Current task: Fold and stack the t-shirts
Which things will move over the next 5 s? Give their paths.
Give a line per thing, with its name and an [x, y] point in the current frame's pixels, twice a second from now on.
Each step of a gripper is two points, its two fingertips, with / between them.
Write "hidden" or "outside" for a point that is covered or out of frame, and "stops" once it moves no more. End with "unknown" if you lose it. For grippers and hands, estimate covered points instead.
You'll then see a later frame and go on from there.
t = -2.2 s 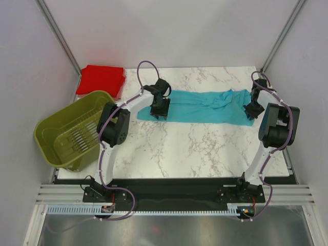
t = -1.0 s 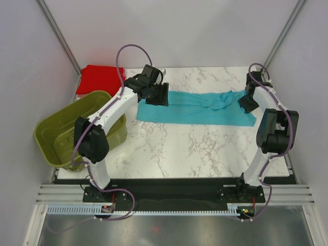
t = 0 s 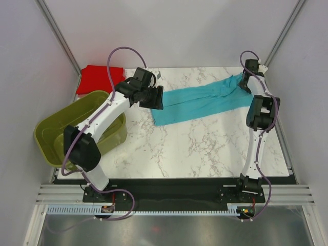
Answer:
teal t-shirt: [206, 101] [206, 101] [205, 102] [204, 106] [199, 116] [198, 116] [200, 116] [208, 111] [208, 111] [208, 111] [205, 114]
robot's left gripper: [153, 107]/[163, 108] [163, 114]/[169, 115] [161, 126]/[167, 127] [160, 136]/[166, 137] [163, 158]/[170, 160] [163, 146]/[172, 148] [160, 140]/[168, 142] [159, 131]/[167, 133] [161, 122]/[169, 123] [161, 129]/[166, 130] [160, 138]/[160, 138]
robot's right gripper: [243, 88]/[248, 92] [243, 81]/[252, 87] [240, 91]/[249, 98] [241, 109]/[251, 116] [240, 108]/[248, 116] [242, 112]/[247, 118] [249, 99]/[250, 100] [250, 83]/[253, 85] [247, 96]/[252, 102] [238, 106]/[243, 112] [239, 107]/[245, 113]

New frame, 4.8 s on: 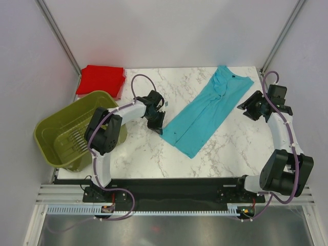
teal t-shirt: [208, 111] [199, 122] [196, 128] [195, 130] [198, 125] [203, 119] [203, 119] [203, 121] stops
robot's left gripper: [162, 134]/[162, 134] [157, 151]/[157, 151] [154, 162]/[155, 162] [156, 150]/[162, 151] [158, 136]/[163, 136] [163, 133]/[169, 133] [165, 145]/[171, 146] [171, 154]/[174, 155] [173, 162]/[173, 162] [171, 166]/[171, 166] [169, 168]/[170, 169]
robot's right gripper: [238, 107]/[244, 113] [237, 110]/[242, 116] [235, 99]/[239, 103] [233, 87]/[236, 90] [233, 82]/[233, 82] [233, 75]/[235, 78] [226, 105]/[231, 110] [210, 152]/[215, 155] [203, 162]/[207, 163] [205, 165]/[207, 166] [212, 171]/[213, 171]

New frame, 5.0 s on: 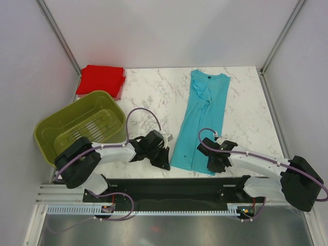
robot's left gripper: [169, 168]/[170, 169] [169, 165]/[170, 165] [169, 167]/[170, 167] [168, 168]/[169, 169] [169, 166]/[170, 166] [169, 165]/[172, 166] [169, 163]/[175, 163] stops
robot's right gripper: [212, 171]/[213, 171] [212, 172]/[215, 172] [204, 118]/[207, 119] [200, 108]/[203, 109] [200, 109]/[202, 109] [201, 110]/[202, 110] [203, 109]/[203, 109] [203, 109]/[203, 109] [205, 110]/[205, 110] [205, 110]/[205, 110] [201, 118]/[204, 119]

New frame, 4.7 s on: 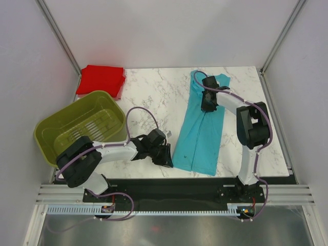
robot's left gripper: [170, 166]/[173, 166] [166, 150]/[170, 150] [160, 146]/[164, 145] [162, 155]/[167, 155] [166, 150]/[171, 149] [164, 164]/[170, 165] [163, 170]/[169, 171] [167, 174]/[172, 175] [169, 171]/[174, 172] [172, 162]/[178, 163] [175, 164]/[175, 164]
robot's right gripper: [204, 111]/[206, 111] [194, 141]/[197, 142] [196, 165]/[198, 165] [196, 170]/[198, 170] [191, 121]/[195, 122] [189, 96]/[192, 96] [189, 96]/[191, 97] [185, 97]/[185, 97] [184, 95]/[187, 96] [190, 95]/[193, 95] [190, 97]/[190, 97]

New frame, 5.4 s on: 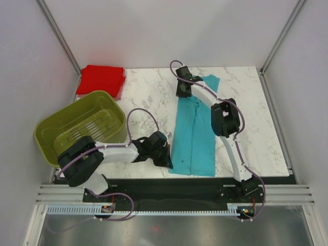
robot's left gripper: [172, 167]/[172, 167] [171, 167]/[171, 167] [161, 140]/[166, 140] [149, 140]/[155, 140] stops
robot's right gripper: [180, 97]/[180, 97] [173, 96]/[175, 96] [186, 83]/[189, 83] [186, 89]/[190, 89] [187, 92]/[189, 92] [187, 94]/[187, 94] [187, 100]/[187, 100] [185, 99]/[185, 99] [185, 104]/[185, 104] [184, 104]/[184, 104] [183, 102]/[183, 102]

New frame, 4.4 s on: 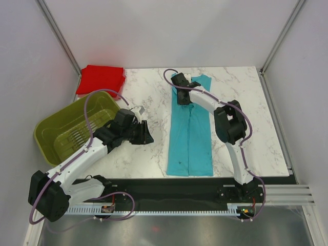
robot's left gripper: [148, 140]/[153, 140] [148, 140]/[153, 140] [148, 140]/[153, 140] [150, 142]/[156, 142] [155, 169]/[161, 170] [164, 172]/[170, 173] [166, 173]/[172, 174] [167, 173]/[173, 173] [168, 173]/[172, 173] [173, 174]/[173, 174] [177, 169]/[177, 169]
robot's right gripper: [184, 104]/[184, 104] [183, 103]/[183, 103] [182, 107]/[182, 107] [186, 105]/[188, 105] [208, 150]/[215, 151] [212, 170]/[217, 172] [211, 173]/[216, 175] [211, 173]/[211, 173] [213, 173]/[213, 173] [213, 171]/[213, 171] [216, 165]/[216, 165]

